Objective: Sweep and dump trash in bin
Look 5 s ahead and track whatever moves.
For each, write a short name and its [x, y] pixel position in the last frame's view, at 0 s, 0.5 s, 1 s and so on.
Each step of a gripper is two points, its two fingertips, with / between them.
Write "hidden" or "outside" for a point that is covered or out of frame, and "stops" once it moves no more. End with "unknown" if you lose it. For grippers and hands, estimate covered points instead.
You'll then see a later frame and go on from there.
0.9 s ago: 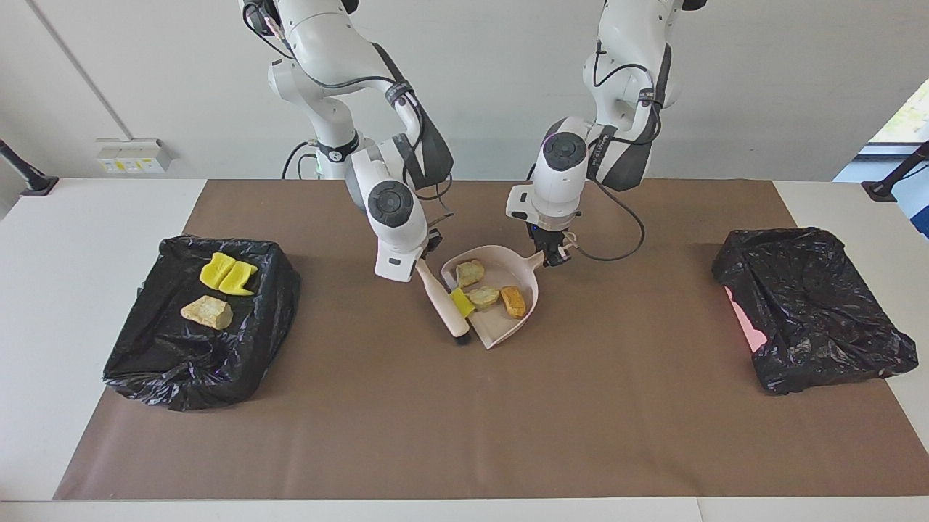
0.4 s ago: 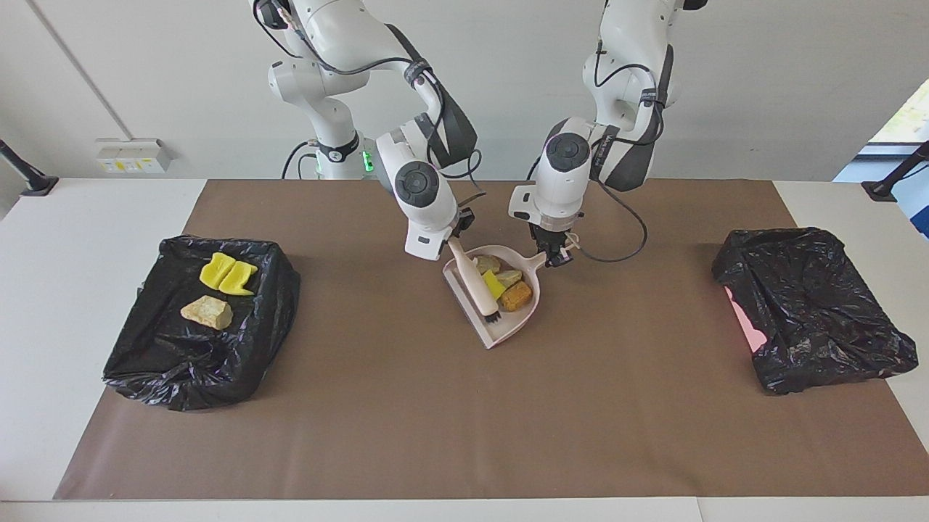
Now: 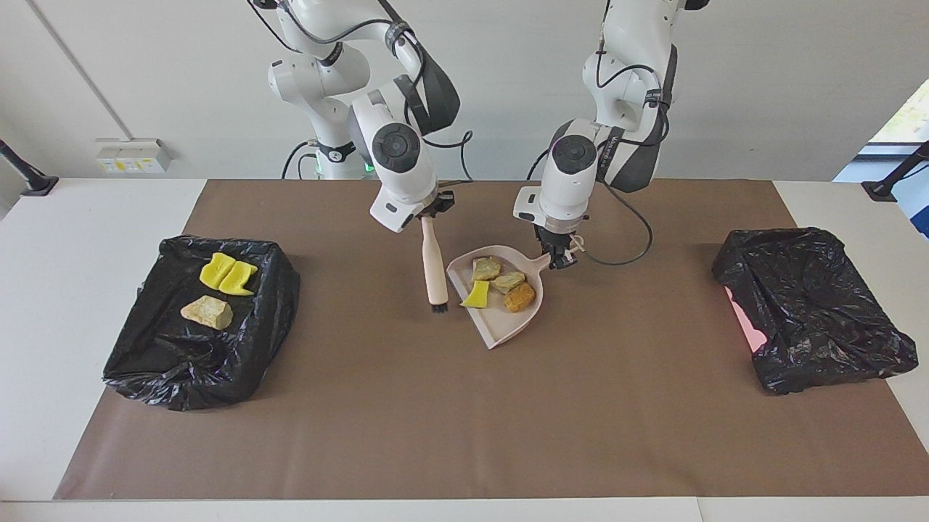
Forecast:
beige hand brush: [434, 264] [444, 221] [457, 216] stops
pink dustpan: [498, 291] [515, 291] [590, 283] [664, 273] [825, 261] [878, 256] [890, 254] [888, 248] [872, 253] [799, 283] [698, 312]
yellow wedge piece: [476, 294] [492, 293] [567, 285] [644, 276] [808, 267] [853, 266] [825, 277] [814, 287] [817, 283] hidden [819, 283]
ridged tan bread piece: [486, 268] [503, 265] [574, 257] [642, 249] [788, 243] [835, 241] [822, 246] [791, 255] [791, 260] hidden [793, 258]
pale beige food chunk: [508, 281] [525, 281] [601, 273] [674, 263] [828, 250] [873, 243] [852, 248] [819, 250] [826, 264] hidden [826, 264]
orange-brown nugget: [518, 297] [535, 297] [616, 292] [693, 280] [857, 263] [901, 255] [873, 261] [829, 267] [846, 280] hidden [848, 280]
robot's left gripper: [545, 257]/[552, 267] [560, 259]/[566, 269] [659, 247]/[667, 258] [774, 225]/[787, 235] [878, 208]/[895, 216] outside outside outside outside [856, 222]/[873, 231] [737, 248]/[753, 256]
robot's right gripper: [423, 222]/[434, 220] [432, 180]/[443, 179] [451, 181]/[461, 181] [457, 186]/[467, 187] [450, 190]/[478, 190] [413, 222]/[451, 223] [351, 236]/[394, 240] [283, 210]/[333, 214] [225, 171]/[279, 176] [185, 161]/[239, 166] [198, 175]/[249, 180]

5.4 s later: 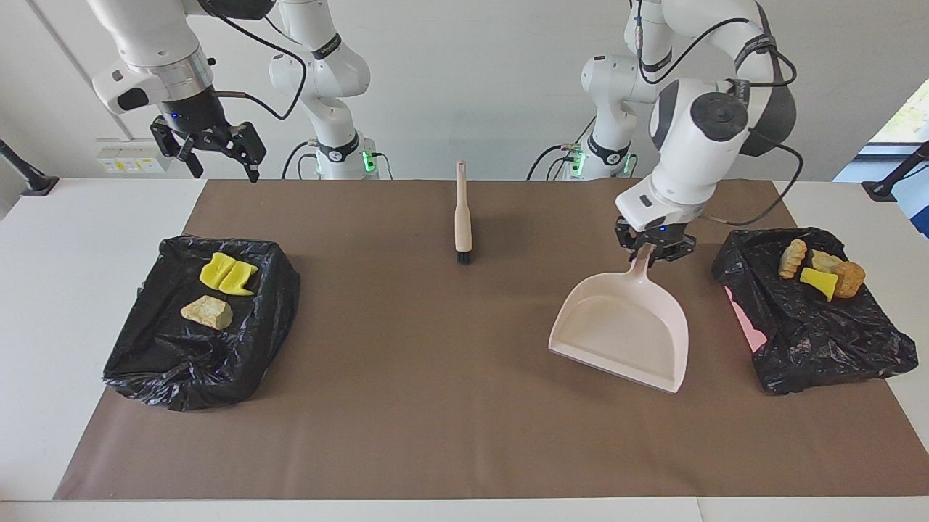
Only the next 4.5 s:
pink dustpan: [623, 328] [564, 337] [503, 350] [469, 364] stops
robot's left gripper: [645, 258]/[661, 263] [526, 278]/[540, 280] [466, 300]/[480, 300] [457, 310]/[471, 311] [451, 297]/[493, 299] [542, 248]/[588, 254] [644, 205]/[694, 215] [702, 163]/[758, 171] [709, 168]/[766, 176] [712, 166]/[769, 173]
robot's right gripper: [201, 175]/[253, 180] [202, 175]/[254, 180] [195, 175]/[247, 180] [190, 174]/[241, 180] [178, 173]/[228, 180] [186, 174]/[238, 180] [193, 171]/[243, 176] [196, 169]/[249, 165] stops

